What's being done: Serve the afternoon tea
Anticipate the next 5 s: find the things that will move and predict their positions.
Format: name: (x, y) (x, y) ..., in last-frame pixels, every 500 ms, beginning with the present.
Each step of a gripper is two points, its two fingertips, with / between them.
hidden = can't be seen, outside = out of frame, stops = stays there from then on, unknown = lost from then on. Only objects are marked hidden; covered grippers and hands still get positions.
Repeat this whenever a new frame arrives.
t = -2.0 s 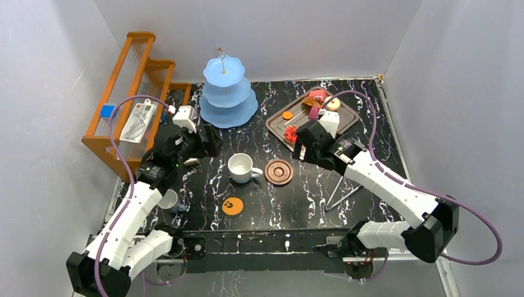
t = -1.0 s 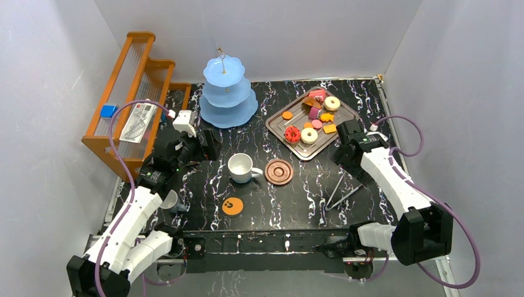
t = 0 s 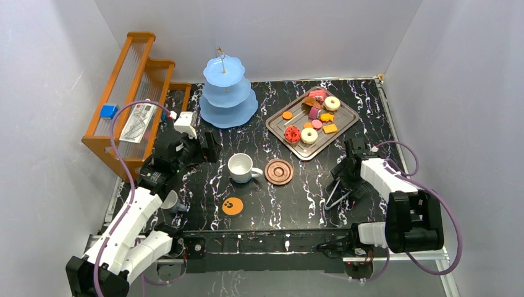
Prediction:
metal tongs: (342, 189) (342, 189) (341, 189) (342, 189) (346, 176) (352, 153) (349, 144) (339, 134) (321, 138) (321, 139) (313, 141)
robot's right gripper: (337, 179)/(353, 195) (340, 180)/(353, 193) (338, 179)/(353, 192) (339, 180)/(352, 192) (341, 173)/(354, 182) (349, 155)/(363, 163) (347, 146)/(362, 150) (331, 134)/(344, 135) (315, 142)/(323, 142) (317, 140)/(326, 140) (304, 146)/(315, 146)

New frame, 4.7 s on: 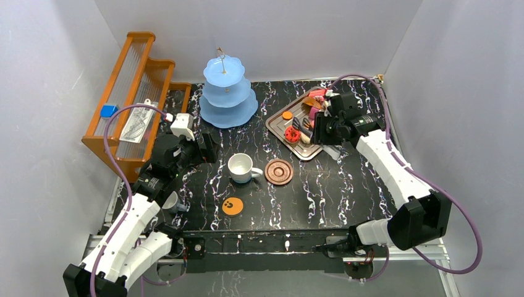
metal tongs: (315, 139) (312, 142) (308, 146) (306, 150) (304, 146) (303, 144) (302, 145) (305, 140) (299, 116) (276, 89) (258, 76)
red sprinkled donut: (292, 134) (292, 134) (292, 134) (292, 133) (293, 132) (294, 130) (293, 130) (295, 125) (286, 98) (258, 67) (239, 54)
robot's right gripper: (311, 142)/(321, 142) (303, 148)/(314, 148) (304, 150)/(316, 150) (303, 156)/(316, 155) (300, 152)/(313, 152) (299, 150)/(313, 150) (299, 150)/(312, 150) (302, 149)/(314, 149) (299, 129)/(311, 128) (270, 94)/(282, 91) (257, 82)/(268, 78)

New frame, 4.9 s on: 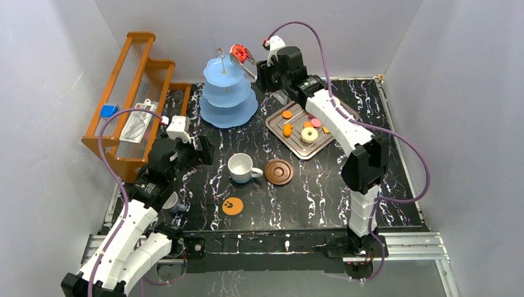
metal tongs: (259, 75) (254, 77) (249, 78) (248, 76) (253, 79) (275, 97) (292, 126) (298, 142) stops
red sprinkled donut: (239, 53) (235, 56) (231, 58) (227, 61) stops
robot's right gripper: (257, 83)/(267, 79) (255, 81)/(265, 76) (248, 86)/(259, 81) (246, 83)/(258, 77) (250, 87)/(263, 81) (268, 99)/(280, 94) (286, 130)/(299, 127) (295, 146)/(307, 144) (293, 147)/(305, 145) stops

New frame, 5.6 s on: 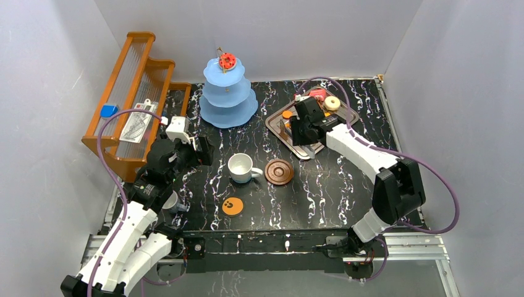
metal tongs: (298, 138) (293, 128) (272, 115) (245, 98) (234, 94) (231, 91) (228, 86) (229, 88) (231, 95) (235, 96) (244, 99)
oblong orange pastry: (289, 124) (280, 111) (255, 95) (224, 77) (216, 72) (213, 68) (211, 62) (213, 64) (215, 74) stops
robot's left gripper: (190, 143)/(214, 145) (189, 142)/(214, 145) (184, 142)/(209, 143) stops
robot's right gripper: (294, 142)/(304, 141) (292, 134)/(302, 133) (270, 117)/(279, 114) (241, 106)/(250, 102) (234, 99)/(243, 95) (230, 97)/(239, 93) (228, 90)/(237, 86) (229, 93)/(238, 89) (231, 100)/(239, 96) (234, 102)/(244, 98) (241, 104)/(251, 100)

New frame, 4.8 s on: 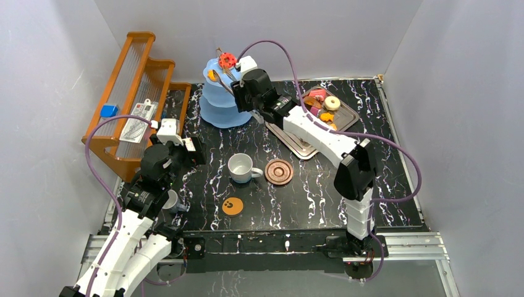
metal tongs: (237, 95) (257, 106) (290, 115) (299, 125) (298, 127) (299, 127) (300, 127) (299, 126) (299, 123) (296, 117) (282, 105)
round orange cookie: hidden hidden hidden (287, 115) (288, 115) (289, 114) (290, 113) (290, 114) (290, 112) (285, 104) (268, 90)
robot's right gripper: (237, 101)/(247, 96) (255, 113)/(265, 108) (294, 114)/(304, 111) (298, 125)/(308, 123) (297, 126)/(308, 123) (298, 127)/(308, 125) (298, 132)/(307, 130) (296, 131)/(305, 129) (297, 129)/(306, 126) (295, 120)/(305, 118) (274, 102)/(284, 99)

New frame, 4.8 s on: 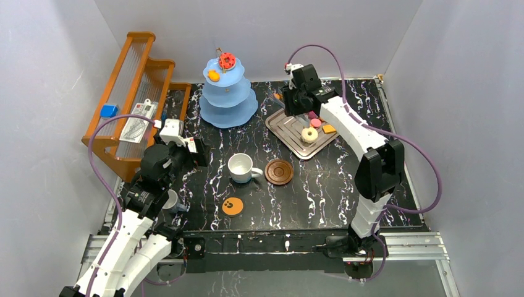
metal tongs: (291, 111) (270, 97) (255, 87) (253, 87) (253, 84) (265, 88) (294, 113) (320, 124) (324, 127) stops
round orange cookie: (278, 97) (255, 81) (238, 71) (236, 72) stops
robot's right gripper: (286, 113)/(295, 110) (259, 87)/(269, 83) (252, 93)/(261, 89) (250, 90)/(260, 86) (251, 90)/(262, 85) (262, 95)/(273, 90) (291, 118)/(303, 114) (315, 130)/(327, 129) (321, 134)/(332, 134) stops

